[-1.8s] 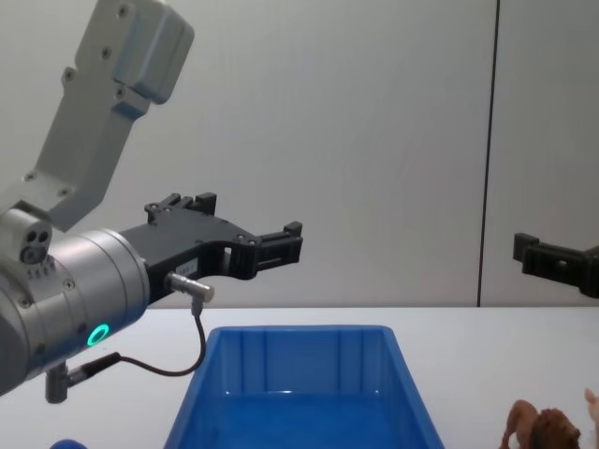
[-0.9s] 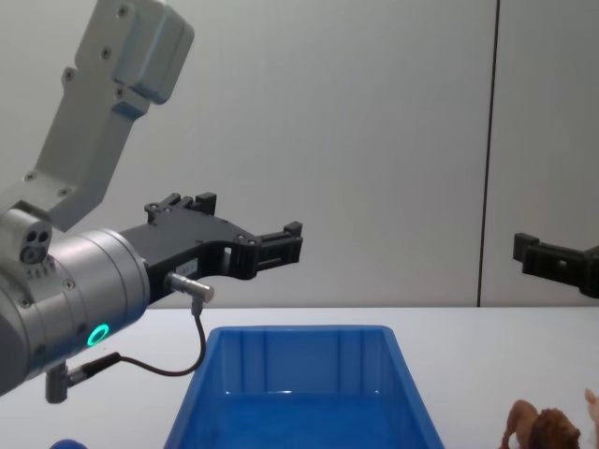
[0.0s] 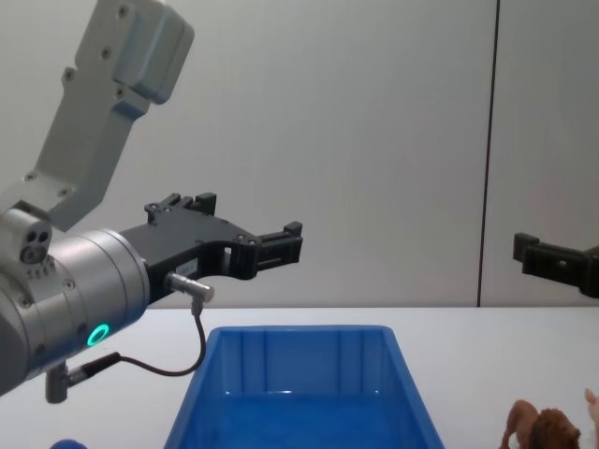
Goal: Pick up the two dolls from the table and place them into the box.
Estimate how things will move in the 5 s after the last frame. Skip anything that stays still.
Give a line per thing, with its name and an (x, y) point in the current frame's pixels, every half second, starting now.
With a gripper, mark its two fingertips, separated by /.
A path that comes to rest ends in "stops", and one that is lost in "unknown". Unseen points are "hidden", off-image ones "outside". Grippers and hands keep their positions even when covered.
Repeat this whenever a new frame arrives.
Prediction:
pink toy pig: (596, 419) (596, 419) (596, 419) (596, 419) (596, 419) (596, 419) (596, 419) (595, 402) (552, 373) (482, 335) (412, 298)
robot's right gripper: (517, 250)/outside (517, 250)/outside (524, 263)/outside (544, 288)/outside (575, 341)/outside outside outside outside (589, 363)/outside (518, 298)/(546, 296) (410, 279)/(435, 277)

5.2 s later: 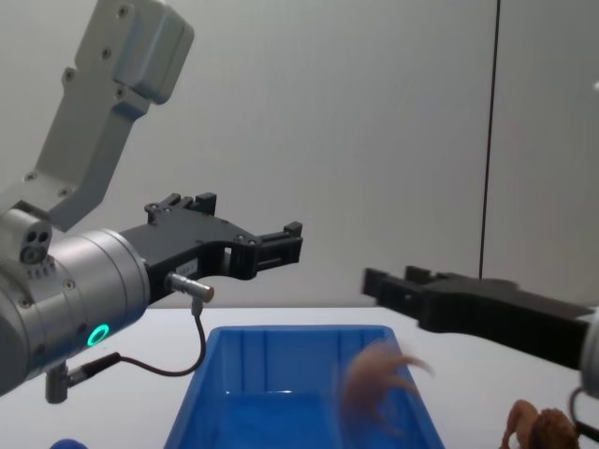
pink toy pig: (373, 387) (309, 447) (316, 447) (316, 447) (316, 447) (316, 447) (316, 447) (316, 447) (316, 447) (295, 447) hidden
brown toy lion: (541, 431) (541, 431) (541, 431) (541, 431) (541, 431) (542, 431) (543, 425) (516, 383) (444, 305) (358, 369) (299, 412)
robot's right gripper: (364, 283)/(400, 280) (317, 290)/(382, 286) (360, 297)/(432, 293) (431, 322)/(511, 312) (485, 370)/(568, 359) (513, 426)/(589, 416) (534, 432)/(572, 428) (508, 373)/(542, 367) (433, 296)/(465, 290) (372, 289)/(418, 280) (361, 294)/(434, 282)

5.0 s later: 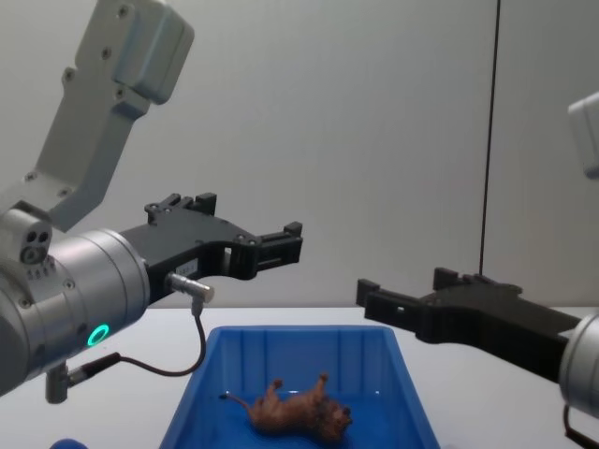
blue egg-shaped toy: (68, 446) (68, 446) (68, 446) (68, 446) (68, 446) (68, 446) (69, 446) (72, 447) (75, 447) (74, 443) (100, 391)
robot's left gripper: (210, 207)/(289, 236) (210, 207)/(289, 236) (210, 207)/(289, 236) (186, 215)/(267, 242) (119, 254)/(203, 278) (69, 307)/(152, 336) (43, 368)/(125, 399) (42, 425)/outside outside (63, 443)/outside (90, 374)/(104, 380)
robot's right gripper: (361, 294)/(434, 282) (421, 288)/(499, 282) (468, 290)/(549, 288) (483, 291)/(565, 291) (487, 291)/(570, 291) stops

